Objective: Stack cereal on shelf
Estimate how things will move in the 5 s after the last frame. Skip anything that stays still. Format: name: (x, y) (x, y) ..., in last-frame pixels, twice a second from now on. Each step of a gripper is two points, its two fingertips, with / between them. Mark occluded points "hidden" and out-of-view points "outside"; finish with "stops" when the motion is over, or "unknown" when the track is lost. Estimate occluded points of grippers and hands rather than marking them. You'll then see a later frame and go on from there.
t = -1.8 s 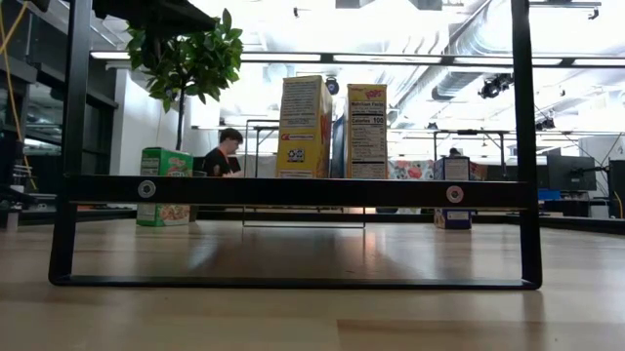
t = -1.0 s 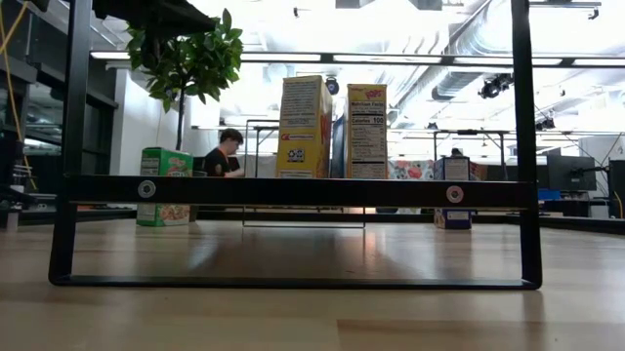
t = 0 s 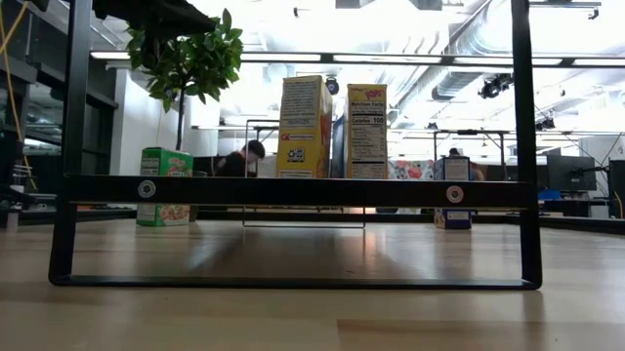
robot's left gripper: (215, 27)/(215, 27) (217, 20)/(217, 20) (217, 17)/(217, 17) (217, 17)/(217, 17) (217, 16)/(217, 16) (217, 16)/(217, 16) (217, 16)/(217, 16) (217, 16)/(217, 16) (217, 16)/(217, 16) outside outside

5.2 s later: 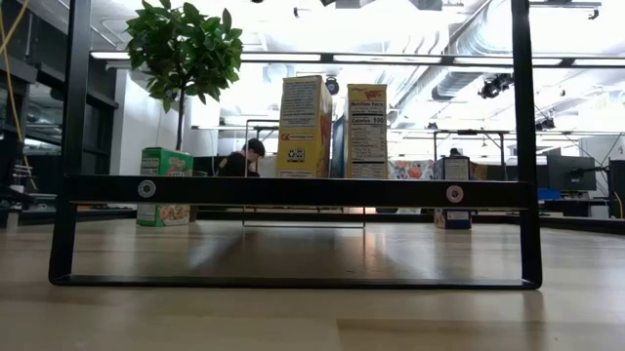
blue Rice Krispies box: hidden hidden hidden hidden (242, 1) (235, 63) (239, 122) (253, 139) (258, 146) (253, 143) (251, 144)
robot's left gripper: outside outside outside outside outside (235, 73)/(239, 57) (236, 134)/(245, 126) (255, 152)/(262, 145) (259, 161)/(267, 155) (247, 188)/(259, 181) (249, 191)/(259, 182)
robot's right gripper: outside outside outside outside (483, 8)/(489, 35) (435, 0)/(444, 41) outside/(417, 25) outside/(414, 21) stops

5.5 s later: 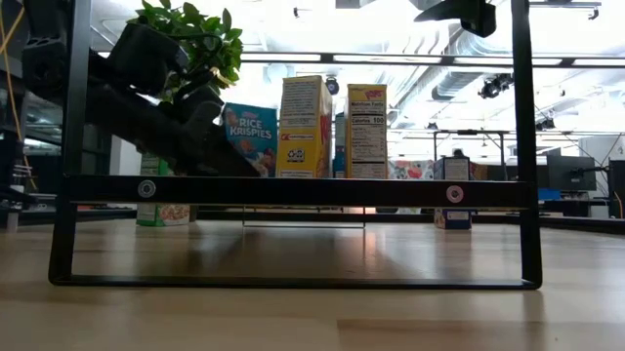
blue Rice Krispies box: (249, 145) (249, 145) (248, 145) (248, 144) (248, 144) (248, 144) (253, 144) (262, 146) stops
robot's left gripper: (249, 186)/(258, 176) (245, 164)/(252, 152) (245, 124)/(249, 105) (234, 58)/(230, 30) (172, 121)/(172, 120) (215, 150)/(215, 150) (233, 154)/(233, 154) (263, 149)/(263, 149) (265, 106)/(265, 106) (222, 52)/(222, 46) (198, 66)/(200, 35)

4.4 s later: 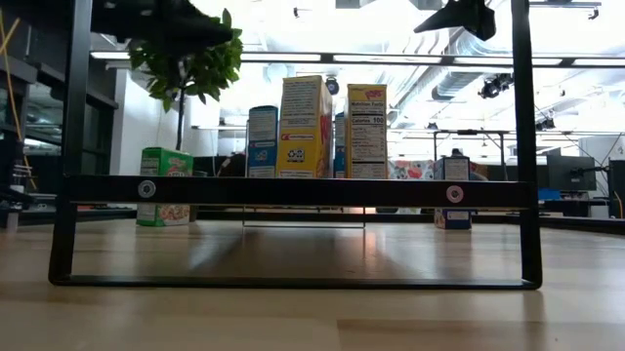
green Apple Jacks box: (164, 187) (164, 187) (164, 187) (164, 187) (164, 187) (164, 187) (164, 187) (164, 187) (168, 188) (179, 188) (190, 188)
small potted tree: (182, 111) (182, 111) (182, 111) (185, 112) (189, 112) (193, 113) stops
robot's left gripper: (232, 37)/(232, 34) (198, 71)/(201, 45) (182, 71)/(195, 49) (121, 91)/(147, 83) (157, 132)/(181, 124) (159, 136)/(181, 128) (155, 112)/(178, 100) (148, 122)/(171, 113) (145, 149)/(167, 146) (158, 152)/(180, 150) (183, 150)/(201, 145)
robot's right gripper: outside/(413, 30) outside/(413, 31) (403, 3)/(417, 38) (421, 59)/(440, 77) (417, 62)/(436, 79) stops

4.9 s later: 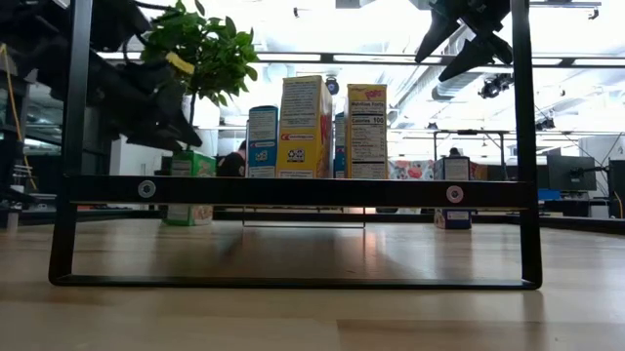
robot's left gripper: (183, 148)/(201, 143) (183, 152)/(201, 144) (186, 142)/(201, 130) (185, 140)/(204, 127) (163, 151)/(190, 144) (173, 151)/(200, 146) (184, 161)/(211, 157) (187, 166)/(207, 164) (183, 136)/(197, 131) (179, 140)/(196, 133) (179, 152)/(201, 145)

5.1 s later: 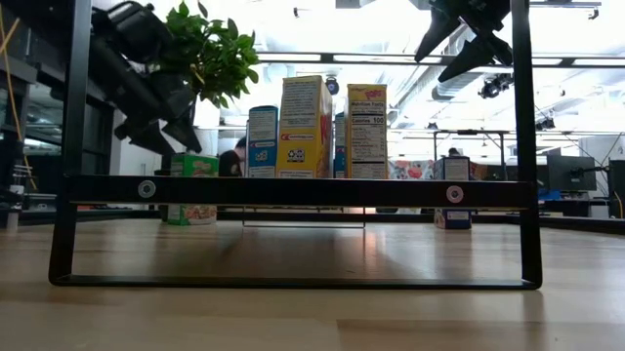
green Apple Jacks box: (193, 189) (194, 189) (199, 181) (183, 120) (199, 47) (244, 23) (250, 60) (243, 81) (260, 109) (268, 110) (268, 110)
robot's left gripper: (178, 157)/(200, 151) (185, 171)/(206, 166) (192, 162)/(201, 159) (160, 127)/(163, 115) outside outside (246, 31)/(221, 12) (243, 58)/(218, 42) (259, 87)/(237, 74) (283, 69)/(252, 40) (230, 23)/outside

